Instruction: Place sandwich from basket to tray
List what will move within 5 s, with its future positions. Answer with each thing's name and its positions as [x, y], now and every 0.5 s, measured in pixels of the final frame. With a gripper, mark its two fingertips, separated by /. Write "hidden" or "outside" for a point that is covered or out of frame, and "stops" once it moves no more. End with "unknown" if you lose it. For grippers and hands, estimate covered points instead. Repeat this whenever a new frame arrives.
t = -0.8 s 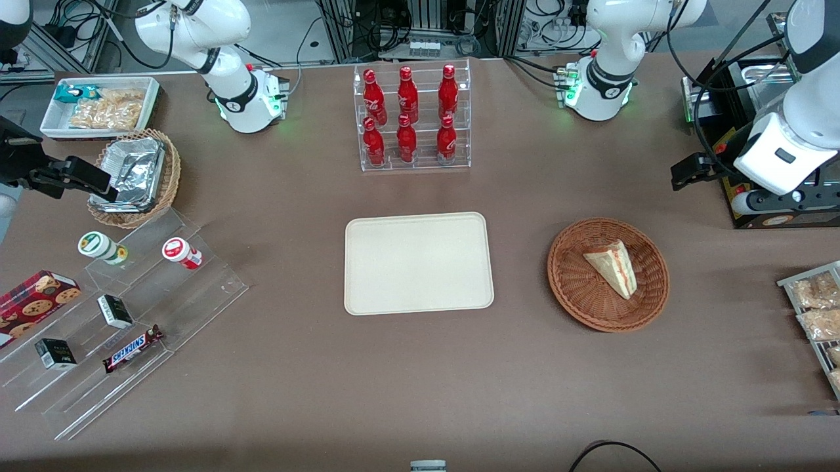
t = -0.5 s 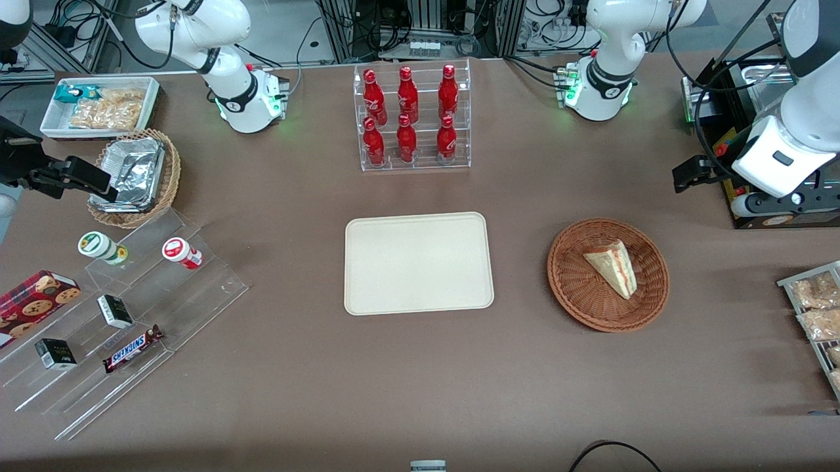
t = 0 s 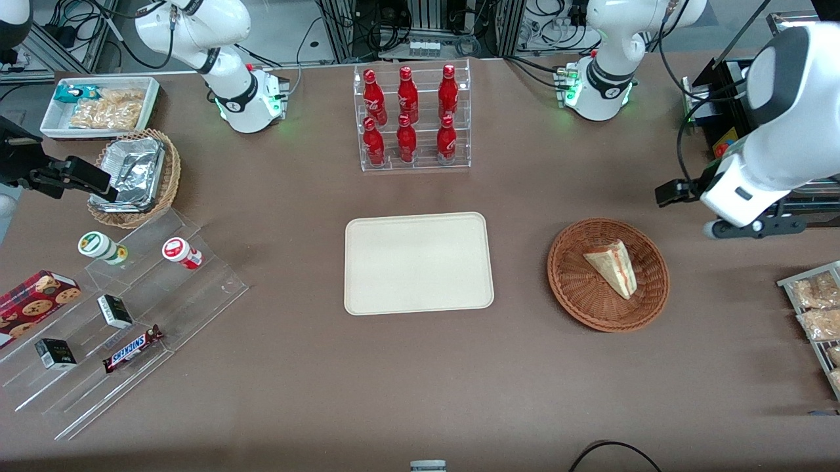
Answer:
triangular sandwich: [613, 267] [613, 267] [613, 267] [613, 267] [613, 267] [613, 267] [611, 265] [558, 265] [501, 264] [446, 263] [424, 262]
gripper: [662, 202]/[711, 198] [631, 230]/[673, 228] [619, 243]/[656, 236] [615, 265]/[640, 242] [603, 268]/[626, 244] [604, 264]/[619, 249] [611, 257]/[618, 251] [561, 247]/[568, 245] [487, 246]/[493, 244] [436, 245]/[441, 244] [420, 247]/[425, 246]

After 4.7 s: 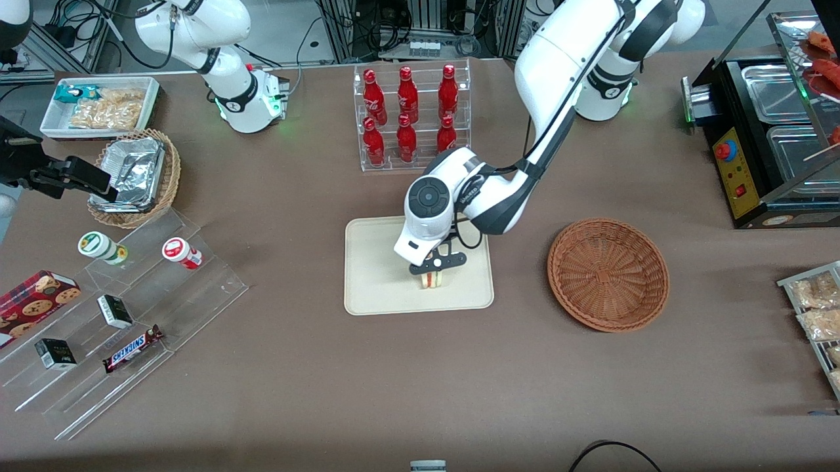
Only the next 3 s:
gripper: [427, 246]/[433, 245] [417, 247]/[426, 245] [404, 248]/[438, 240] [458, 249]/[497, 237] [507, 259]/[546, 248] [531, 246]/[573, 235] [602, 214]/[650, 210]

